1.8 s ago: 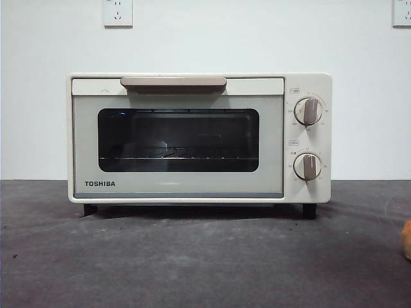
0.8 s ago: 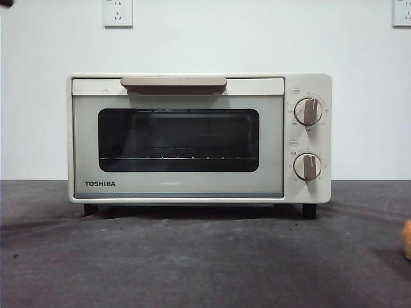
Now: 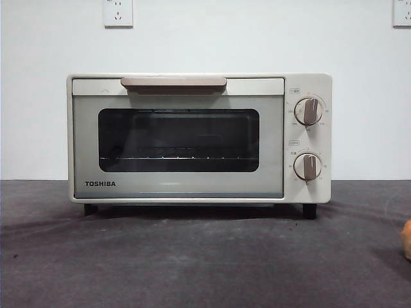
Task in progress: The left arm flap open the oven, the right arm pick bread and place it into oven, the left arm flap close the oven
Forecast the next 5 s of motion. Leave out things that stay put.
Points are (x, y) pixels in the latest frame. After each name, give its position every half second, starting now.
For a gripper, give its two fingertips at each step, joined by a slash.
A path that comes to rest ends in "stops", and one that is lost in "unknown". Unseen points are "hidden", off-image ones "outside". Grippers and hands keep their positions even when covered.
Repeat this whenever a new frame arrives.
golden bread roll: (407, 240) (407, 240) (407, 240) (407, 240) (407, 240) (407, 240) (405, 213) (401, 113) (408, 12) hidden hidden
left gripper: outside outside outside outside outside outside (69, 1)/(71, 0) (104, 14)/(108, 10) (149, 52)/(153, 48) (167, 77)/(171, 75) (166, 78)/(170, 76)
right gripper: outside outside outside (408, 137)/(410, 133) (404, 208)/(410, 205) (409, 243)/(409, 232) (410, 203)/(410, 193) outside outside outside outside

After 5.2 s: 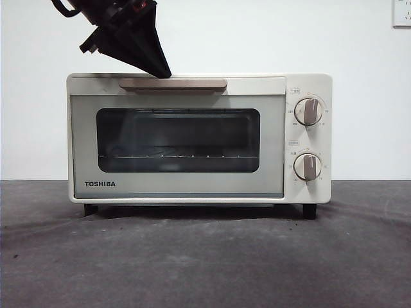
golden bread roll: hidden hidden hidden hidden hidden hidden (344, 19) (230, 58) (206, 114) (219, 121) (227, 126)
cream oven door with glass window: (178, 138) (174, 139) (171, 148) (168, 163) (166, 178) (168, 214) stops
left gripper: (165, 78)/(170, 76) (161, 91)/(165, 88) (169, 119)/(174, 115) (159, 160)/(165, 156) (153, 189)/(159, 182) (137, 151)/(143, 147) outside outside outside outside outside
right gripper: outside outside outside outside outside outside outside (229, 34)/(249, 53) (206, 96)/(227, 107) (220, 106)/(238, 114) (220, 114)/(247, 126)

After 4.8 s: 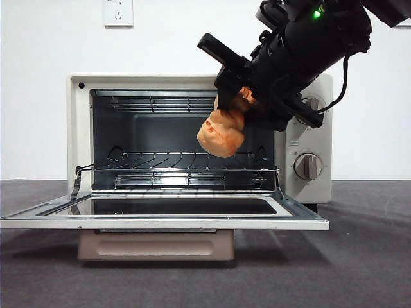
golden bread roll: (224, 123) (232, 132) (231, 146) (232, 147) (232, 148) (232, 148) (232, 148) (233, 141) stops
cream oven door with glass window: (168, 214) (168, 214) (168, 214) (168, 214) (168, 214) (168, 214) (169, 213) (169, 184) (174, 152) (179, 138) (179, 138)
left gripper: outside outside outside outside (22, 135)/(26, 131) (3, 229)/(7, 225) (4, 243)/(8, 239) (29, 215)/(33, 210) (66, 149)/(69, 145) (88, 75)/(90, 71) outside
right gripper: (221, 108)/(245, 120) (219, 123)/(251, 135) (203, 123)/(249, 150) outside outside outside outside outside outside outside outside

